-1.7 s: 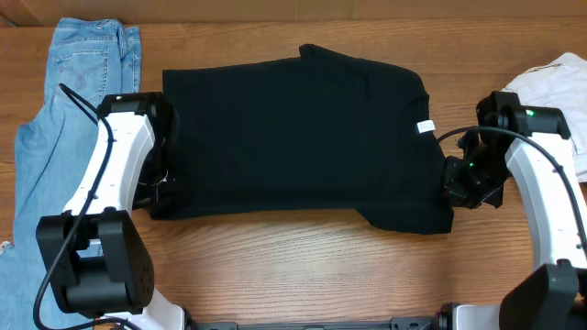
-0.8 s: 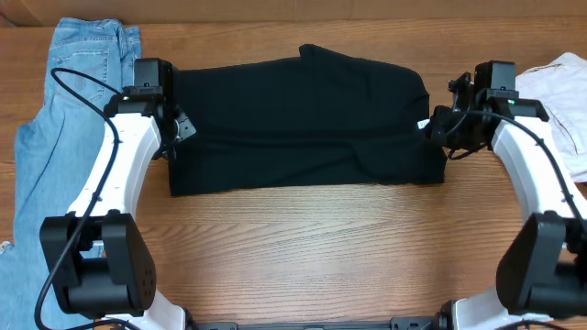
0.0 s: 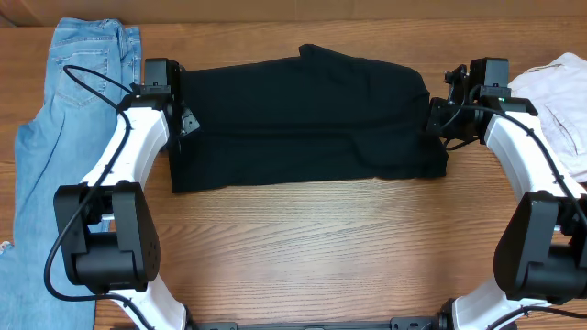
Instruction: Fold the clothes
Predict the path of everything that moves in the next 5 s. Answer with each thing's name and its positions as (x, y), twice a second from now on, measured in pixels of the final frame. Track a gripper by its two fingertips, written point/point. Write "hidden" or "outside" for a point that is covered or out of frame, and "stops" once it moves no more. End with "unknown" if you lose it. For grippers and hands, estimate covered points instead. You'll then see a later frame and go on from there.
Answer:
black t-shirt: (305, 121) (305, 121) (305, 120) (305, 120) (301, 151) (300, 163) stops
robot's left gripper: (172, 133)/(172, 133) (157, 134)/(173, 125) (177, 128)/(183, 126) (196, 166)/(199, 165) (188, 200)/(189, 199) (179, 207)/(179, 207) (141, 128)/(170, 116) (146, 110)/(169, 100) (159, 101)/(177, 94) (178, 108)/(178, 108) (181, 119)/(181, 119)
robot's right gripper: (426, 122)/(426, 122) (416, 120)/(434, 125) (422, 127)/(438, 131) (416, 151)/(431, 155) (419, 199)/(433, 203) (422, 203)/(434, 207) (436, 144)/(462, 153) (436, 147)/(462, 156) (436, 148)/(462, 156) (431, 115)/(456, 122) (349, 74)/(380, 69)

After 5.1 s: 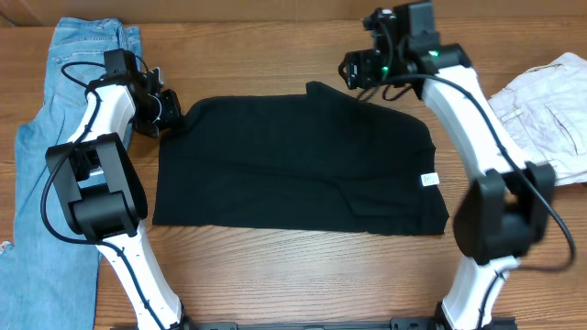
black t-shirt: (300, 163) (300, 163) (300, 163) (300, 163) (301, 162) (316, 145) (335, 123) (336, 125) (336, 133) (332, 138) (328, 138)
robot's left gripper: (181, 120)/(181, 120) (181, 120)/(182, 120) (182, 120)/(182, 120) (182, 120)/(182, 120) (182, 120)/(182, 120) (171, 103)/(172, 103) (169, 101)/(169, 101) (166, 102)/(166, 102) (167, 108)/(167, 108) (147, 119)/(147, 119) (146, 119)/(146, 119)
robot's right gripper: (340, 72)/(370, 66) (311, 85)/(337, 78) (309, 87)/(333, 79) (318, 85)/(331, 81) (326, 84)/(327, 84) (359, 45)/(359, 45) (383, 46)/(383, 46) (382, 37)/(382, 37) (394, 57)/(394, 57) (417, 30)/(434, 31) (351, 81)/(365, 80)

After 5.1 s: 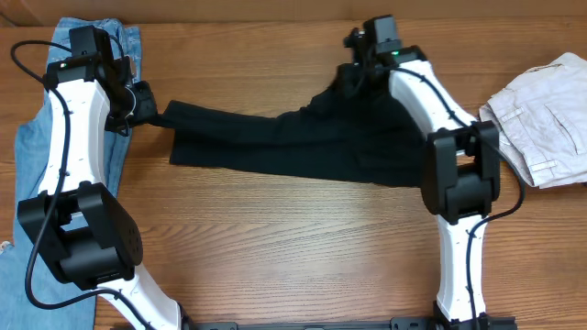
black t-shirt: (328, 138) (328, 138) (330, 135) (310, 115) (322, 106) (323, 112) (325, 119) (327, 120) (330, 111) stops
robot's left gripper: (146, 119)/(146, 119) (146, 119)/(146, 119) (145, 114)/(145, 114) (154, 79)/(154, 79) (166, 79)/(166, 79) (165, 77)/(165, 77) (173, 91)/(173, 91) (172, 95)/(172, 95) (172, 99)/(172, 99) stops
robot's right gripper: (339, 85)/(354, 83) (331, 90)/(339, 89) (347, 68)/(347, 68) (404, 15)/(404, 15) outside (432, 39)/(432, 39) (437, 75)/(437, 75) (411, 54)/(411, 54) (385, 17)/(404, 15) (377, 25)/(403, 17) (363, 55)/(386, 47)

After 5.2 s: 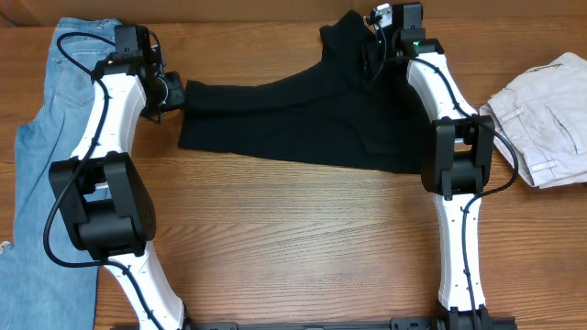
black t-shirt: (330, 111) (330, 111) (331, 110) (329, 111) (325, 119) (322, 126) (321, 129) stops
robot's left gripper: (172, 103)/(172, 103) (172, 103)/(173, 103) (172, 103)/(173, 103) (172, 103)/(173, 102) (173, 103)/(173, 103) (173, 106)/(174, 106) (174, 113)/(174, 113) (172, 93)/(172, 93) (181, 57)/(181, 57) (184, 69)/(184, 69) (187, 59)/(187, 59)
robot's right gripper: (363, 53)/(385, 45) (370, 52)/(373, 51) (387, 42)/(387, 42) (401, 36)/(401, 36) (411, 72)/(412, 72) (424, 107)/(424, 107) (422, 117)/(423, 117) (425, 129)/(425, 129) (426, 143)/(427, 143) stops

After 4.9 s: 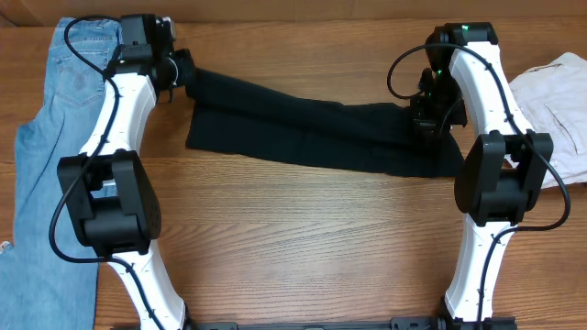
black t-shirt: (320, 131) (322, 130) (324, 133) (327, 137) (330, 141) stops
robot's left gripper: (185, 68)/(185, 68) (190, 62)/(190, 62) (197, 112)/(197, 112) (196, 120)/(197, 120) (196, 125)/(197, 124) (187, 137)/(205, 134) (177, 137)/(196, 134) (183, 114)/(203, 110) (191, 119)/(207, 114) (198, 121)/(198, 121) (186, 131)/(187, 131)
robot's right gripper: (427, 142)/(427, 142) (427, 131)/(428, 131) (429, 139)/(430, 139) (429, 150)/(430, 150) (425, 174)/(427, 174) (423, 163)/(445, 165) (430, 126)/(455, 129) (429, 130)/(454, 133) stops

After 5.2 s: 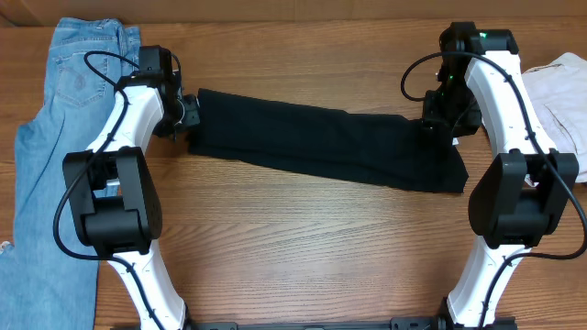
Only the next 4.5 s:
black t-shirt: (327, 142) (327, 142) (327, 143) (327, 144) (286, 139) (274, 135) (276, 133) (283, 134) stops
robot's left gripper: (176, 128)/(198, 122) (178, 108)/(205, 100) (189, 116)/(214, 110) (211, 119)/(212, 119) (127, 124)/(128, 124) (164, 89)/(164, 89) (230, 93)/(230, 93) (242, 102)/(251, 101) (243, 94)/(252, 93) (211, 109)/(223, 109)
robot's right gripper: (430, 133)/(455, 136) (430, 133)/(455, 136) (430, 134)/(455, 137) (430, 135)/(455, 137) (430, 129)/(454, 132) (430, 128)/(454, 132) (430, 129)/(454, 132) (430, 129)/(454, 132) (425, 130)/(451, 133) (373, 134)/(402, 140)

